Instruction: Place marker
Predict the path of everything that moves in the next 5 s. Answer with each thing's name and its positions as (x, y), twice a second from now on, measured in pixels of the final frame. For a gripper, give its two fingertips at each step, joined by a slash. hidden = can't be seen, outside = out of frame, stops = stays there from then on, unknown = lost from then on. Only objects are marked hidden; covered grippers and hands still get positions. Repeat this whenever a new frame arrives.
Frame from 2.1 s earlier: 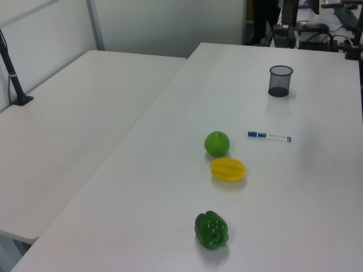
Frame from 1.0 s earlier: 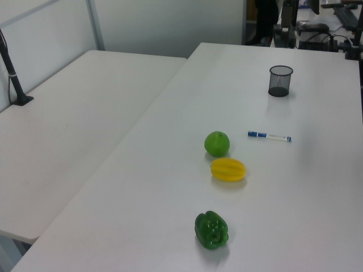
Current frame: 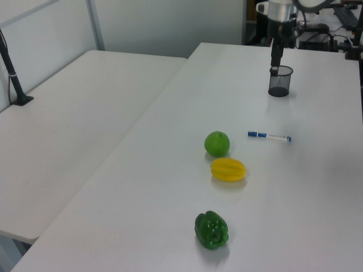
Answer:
blue and white marker: (269, 137) (269, 137) (269, 137) (269, 137) (269, 137) (269, 137) (269, 137) (269, 114) (272, 82) (278, 55) (282, 42)
gripper: (275, 63)/(273, 74) (275, 83)/(274, 95) (268, 98)/(266, 111) (263, 113)/(260, 126) (259, 122)/(256, 135) (260, 130)/(258, 140) (258, 134)/(258, 137) (257, 120)/(257, 122) (262, 78)/(261, 80) (269, 49)/(267, 51) (272, 34)/(271, 36)

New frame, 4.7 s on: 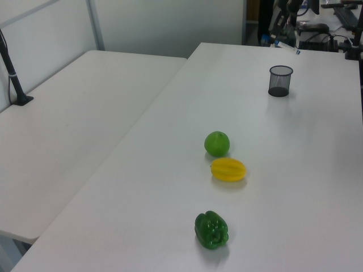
blue and white marker: (281, 45) (283, 40) (285, 48) (280, 54) (279, 59) (275, 61) (278, 71) (280, 76) stops
gripper: (271, 41)/(270, 43) (275, 34)/(274, 36) (277, 42)/(276, 44) (273, 47)/(272, 49) (271, 52)/(270, 54) (268, 54)/(267, 56) (267, 56)/(265, 59) (268, 52)/(264, 58) (269, 40)/(263, 49) (273, 25)/(269, 29) (286, 17)/(279, 19)

